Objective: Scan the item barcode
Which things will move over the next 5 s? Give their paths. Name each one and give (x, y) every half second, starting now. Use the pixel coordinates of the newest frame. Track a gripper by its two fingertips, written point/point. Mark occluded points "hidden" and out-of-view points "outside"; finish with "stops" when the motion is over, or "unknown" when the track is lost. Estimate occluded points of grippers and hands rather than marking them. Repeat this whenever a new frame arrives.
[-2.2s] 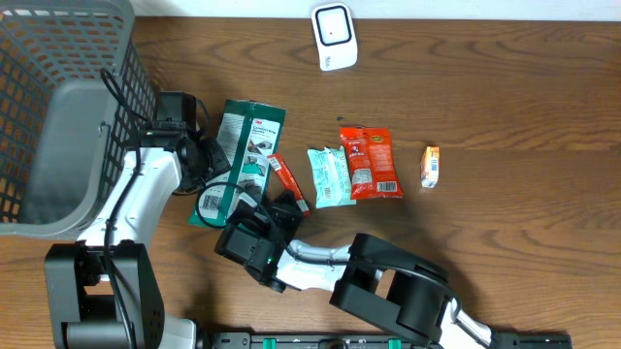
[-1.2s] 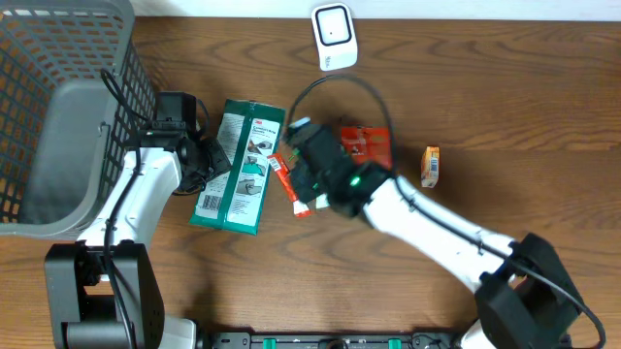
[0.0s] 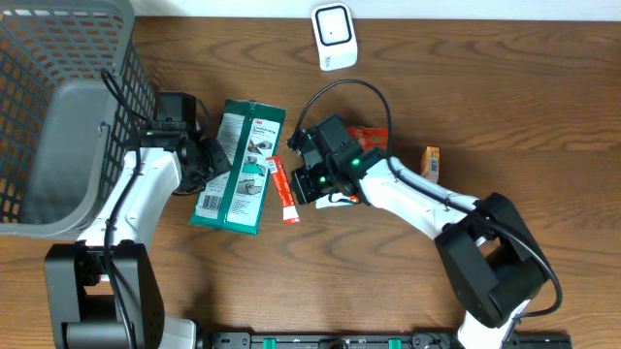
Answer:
small orange tissue pack: (430, 167) (430, 167) hidden (430, 167) (430, 167) (429, 167) (419, 166) (409, 166) stops
robot's left gripper: (205, 175)/(225, 164) (206, 176)/(225, 164) (215, 172)/(235, 163) (237, 170)/(259, 164) stops
robot's right gripper: (291, 188)/(291, 188) (283, 205)/(283, 205) (301, 170)/(310, 167) (393, 157)/(426, 157) (427, 158)/(459, 163) (425, 164)/(449, 167) (408, 157)/(427, 161) (409, 149)/(427, 155) (421, 154)/(435, 159) (419, 166)/(428, 169) (417, 168)/(424, 169)

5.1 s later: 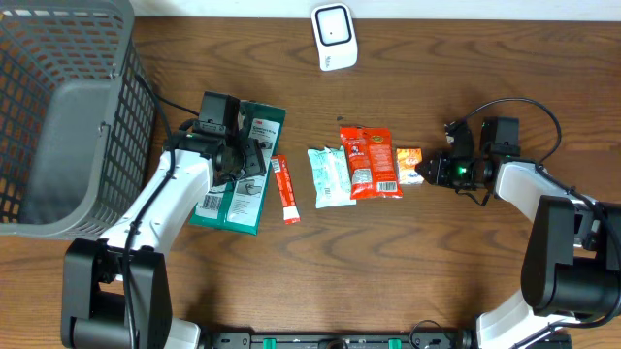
green 3M glove package: (239, 166) (239, 166) (239, 166) (239, 166) (239, 166) (240, 166) (249, 169) (258, 172) (265, 174) stops
thin red stick sachet: (285, 189) (285, 189) (285, 189) (285, 189) (285, 189) (287, 189) (293, 189) (299, 189) stops
small orange tissue pack: (409, 166) (409, 166) (407, 166) (406, 166) (424, 151) (449, 132) (447, 132) (445, 133) (443, 133) hidden hidden
robot's left gripper: (236, 169)/(261, 162) (236, 169)/(261, 162) (236, 169)/(261, 162) (236, 169)/(261, 162) (236, 169)/(261, 162) (219, 163)/(226, 162) (220, 175)/(222, 174) (248, 183)/(251, 182) (233, 153)/(239, 151) (212, 141)/(246, 133) (210, 142)/(248, 132)
robot's right gripper: (417, 168)/(424, 169) (414, 162)/(422, 164) (412, 167)/(416, 168) (411, 167)/(415, 167) (430, 156)/(430, 156) (455, 134)/(455, 134) (445, 144)/(445, 144) (446, 146)/(446, 146) (457, 121)/(457, 121) (411, 22)/(411, 22) (351, 7)/(351, 7)

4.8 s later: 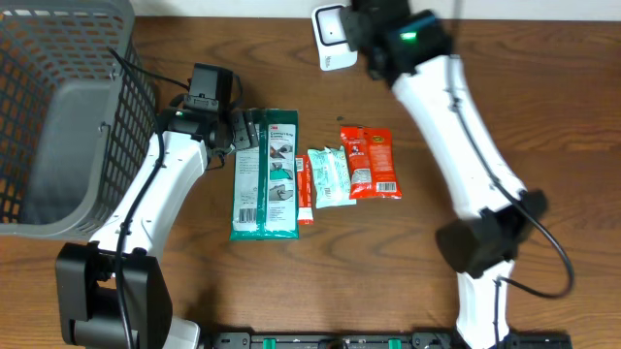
small orange tissue pack: hidden (338, 10) (340, 19) hidden hidden hidden hidden (484, 103) (521, 147) (523, 162) (525, 174)
robot's right gripper: (370, 8)/(370, 8) (343, 13)/(343, 13) (345, 26)/(345, 26) (344, 33)/(344, 33) (343, 31)/(343, 31) (348, 20)/(348, 20) (389, 42)/(389, 42) (499, 87)/(499, 87) (529, 150)/(529, 150) (529, 158)/(533, 160) (519, 158)/(541, 169)

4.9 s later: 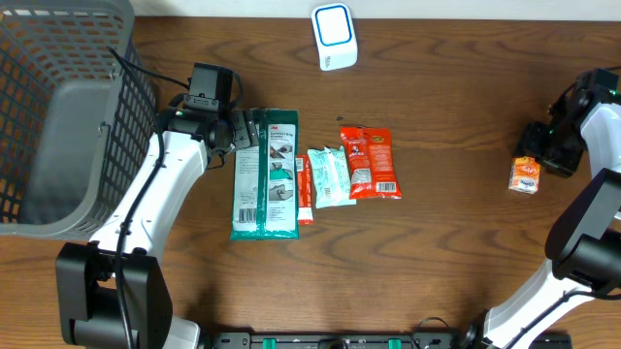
red snack pouch: (371, 163) (371, 163) (371, 163) (371, 163) (371, 163) (371, 163) (371, 163) (367, 165) (377, 168) (408, 169) (402, 180)
robot's right gripper: (516, 154)/(545, 168) (513, 159)/(513, 159) (425, 143)/(461, 156) (339, 147)/(364, 143) (329, 144)/(331, 143) (372, 157)/(374, 157) (388, 158)/(410, 158) (377, 158)/(398, 161) (380, 166)/(381, 166) (423, 167)/(424, 167) (408, 181)/(425, 187)

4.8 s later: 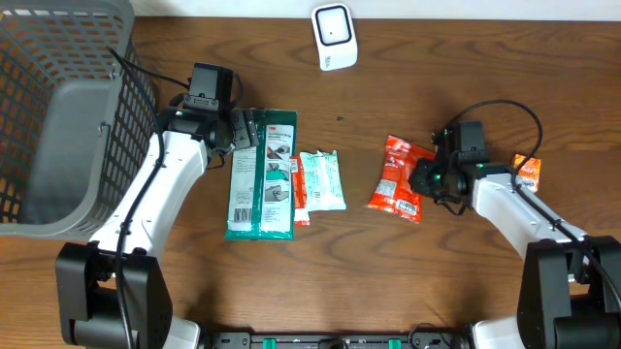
robot's left gripper: (210, 141)/(248, 131) (208, 141)/(250, 131) (313, 149)/(315, 149) (378, 182)/(381, 183) (376, 189)/(380, 190) (389, 177)/(393, 178) (388, 188)/(393, 190) (388, 189)/(393, 190) (387, 189)/(393, 190) (386, 189)/(394, 191) (369, 169)/(389, 174)
robot's right gripper: (410, 180)/(421, 183) (421, 180)/(439, 190) (422, 179)/(439, 188) (420, 184)/(436, 193) (420, 184)/(436, 192) (418, 182)/(435, 191) (417, 181)/(435, 191) (412, 180)/(430, 187) (402, 175)/(415, 181) (403, 180)/(408, 182) (404, 180)/(406, 181)

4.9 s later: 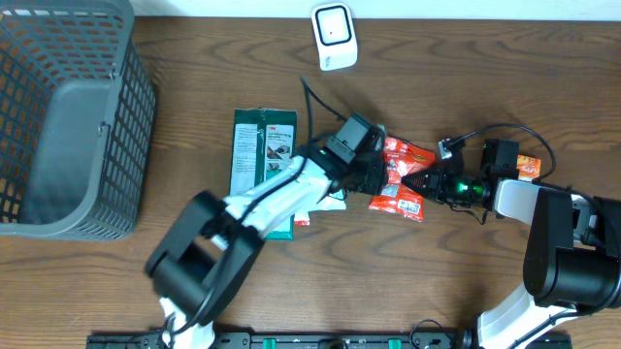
red snack pouch: (403, 178) (399, 171) (396, 163) (380, 151) (369, 144) (366, 148) (360, 158) (360, 164) (362, 170) (361, 166) (370, 168)
robot's left gripper: (369, 177)/(388, 181) (318, 162)/(344, 163) (326, 171)/(348, 175) (354, 172)/(375, 182) (366, 175)/(376, 180) (367, 179)/(372, 181) (363, 187)/(368, 190) (367, 197)/(371, 199) (367, 198)/(371, 201) (354, 193)/(370, 204) (303, 157)/(326, 163)
robot's right gripper: (404, 180)/(406, 181) (405, 176)/(407, 177) (400, 165)/(400, 165) (393, 157)/(393, 158) (370, 147)/(370, 147) (370, 150)/(369, 150) (379, 155)/(378, 152) (376, 161)/(374, 160) (373, 166)/(371, 165) (373, 163)/(373, 162) (377, 161)/(378, 161)

